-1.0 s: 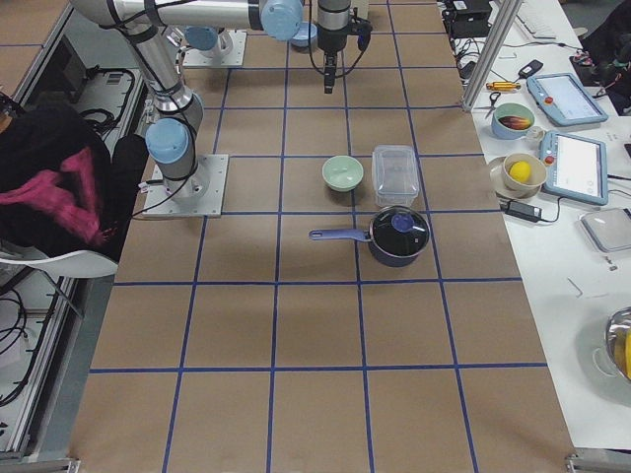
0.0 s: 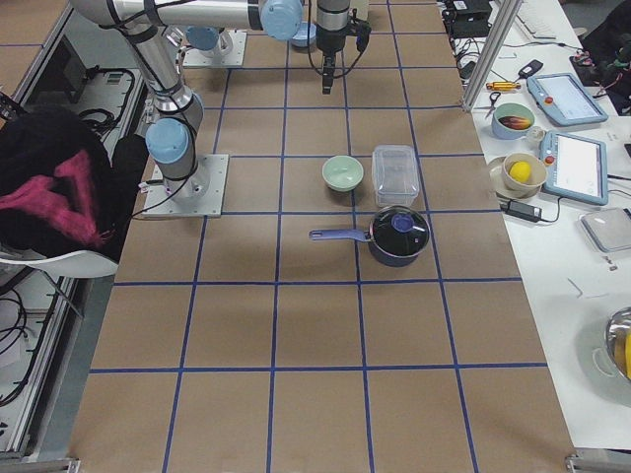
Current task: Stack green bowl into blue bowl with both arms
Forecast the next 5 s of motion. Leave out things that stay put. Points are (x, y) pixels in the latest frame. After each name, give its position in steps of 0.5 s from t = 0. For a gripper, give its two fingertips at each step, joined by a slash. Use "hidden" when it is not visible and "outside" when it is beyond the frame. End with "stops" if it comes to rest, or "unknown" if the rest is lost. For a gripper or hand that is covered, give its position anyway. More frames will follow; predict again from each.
green bowl: (342, 173) (342, 173) (342, 173) (342, 173) (342, 173) (342, 173) (343, 172) (348, 164) (353, 156) (356, 144) (355, 121)
blue bowl: (302, 33) hidden hidden (302, 33) (314, 44) (329, 56) (341, 66) hidden hidden hidden hidden
left gripper: outside outside outside (299, 43)/(301, 37) (313, 53)/(315, 48) (330, 65)/(332, 61) (345, 75)/(346, 71) (348, 78)/(349, 73) (351, 80)/(352, 75) (353, 82)/(354, 76) outside
right gripper: (326, 95)/(327, 89) (331, 108)/(332, 101) (338, 128)/(340, 121) (351, 170)/(353, 163) (351, 182)/(353, 175) (348, 187)/(350, 181) (346, 190)/(348, 185) (350, 182)/(352, 177) (353, 174)/(355, 170) (356, 161)/(357, 157) (354, 138)/(356, 134)

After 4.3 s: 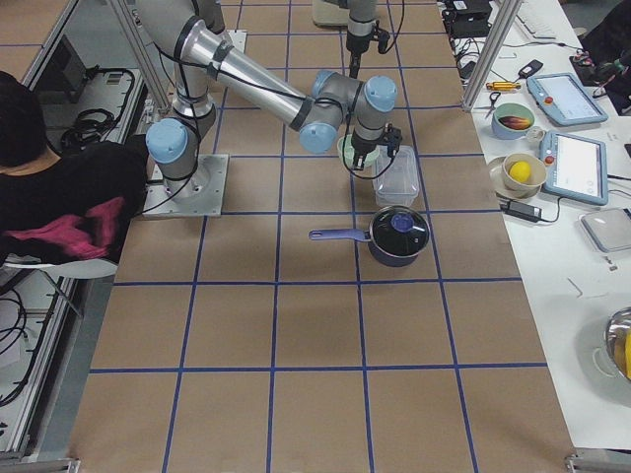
green bowl: (357, 151) (355, 128) (353, 105) (352, 84) (349, 90) (347, 95) stops
right gripper: (356, 169)/(358, 165) (355, 145)/(356, 141) (353, 121)/(355, 117) (352, 100)/(353, 96) (350, 104)/(351, 100) (348, 108)/(349, 104) (350, 109)/(351, 103) (352, 104)/(353, 97) (352, 98)/(354, 92) (344, 93)/(345, 86) (336, 87)/(337, 81)

